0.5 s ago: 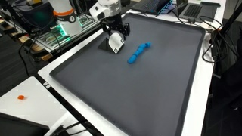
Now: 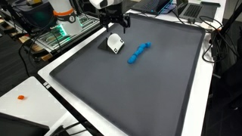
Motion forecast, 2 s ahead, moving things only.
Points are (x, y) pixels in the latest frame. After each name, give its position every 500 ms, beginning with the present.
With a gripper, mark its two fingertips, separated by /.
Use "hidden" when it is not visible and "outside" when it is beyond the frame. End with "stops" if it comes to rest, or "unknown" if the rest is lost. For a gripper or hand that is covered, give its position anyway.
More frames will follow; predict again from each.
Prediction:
gripper: (108, 31)/(124, 33) (110, 24)/(127, 23) (115, 22)/(131, 18) (120, 20)/(134, 15) (121, 19)/(135, 14)

